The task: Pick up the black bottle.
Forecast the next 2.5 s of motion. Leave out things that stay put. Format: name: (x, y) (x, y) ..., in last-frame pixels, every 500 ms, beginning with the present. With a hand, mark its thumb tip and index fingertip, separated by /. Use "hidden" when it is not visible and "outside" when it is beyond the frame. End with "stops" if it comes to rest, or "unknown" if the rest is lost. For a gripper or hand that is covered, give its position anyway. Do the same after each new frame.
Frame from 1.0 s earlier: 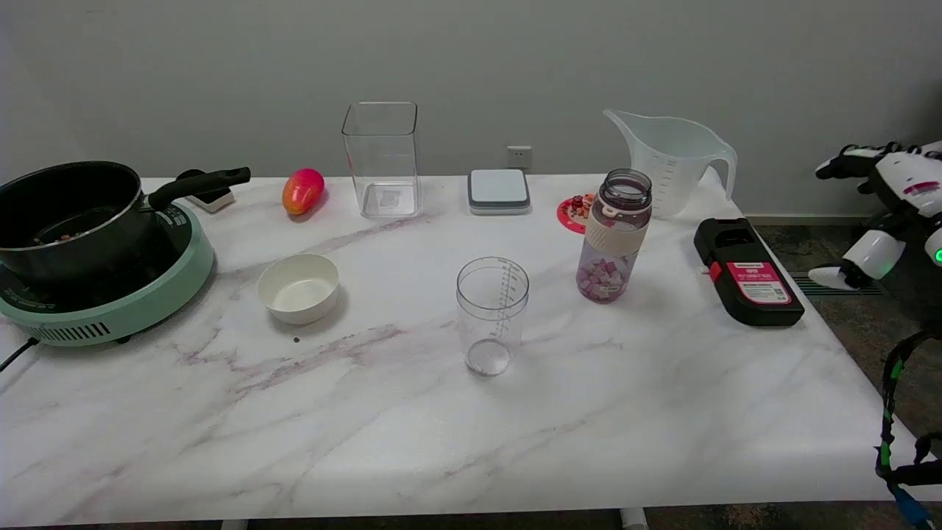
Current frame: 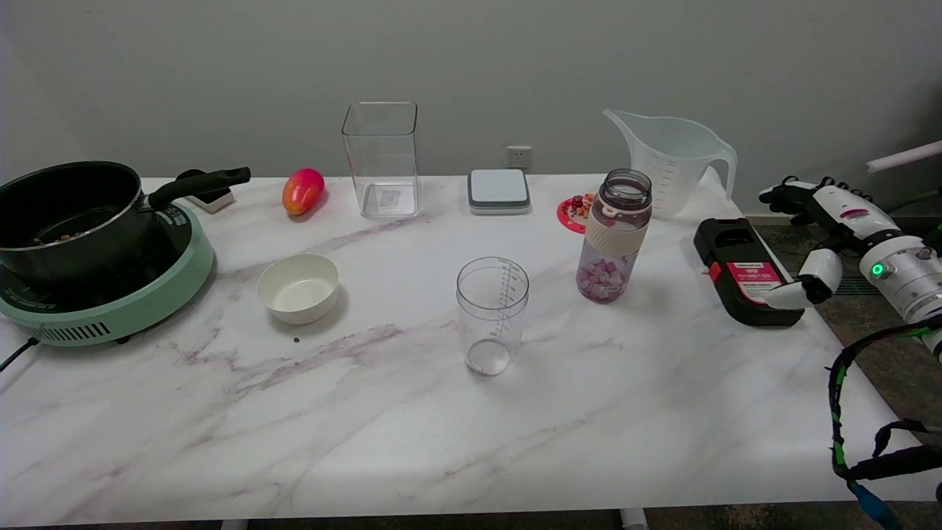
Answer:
black and white robot hand: (767, 299)/(761, 196) (729, 278)/(724, 180) (697, 262)/(691, 172) (665, 266)/(659, 179) (622, 264)/(621, 188) (581, 256)/(595, 202)

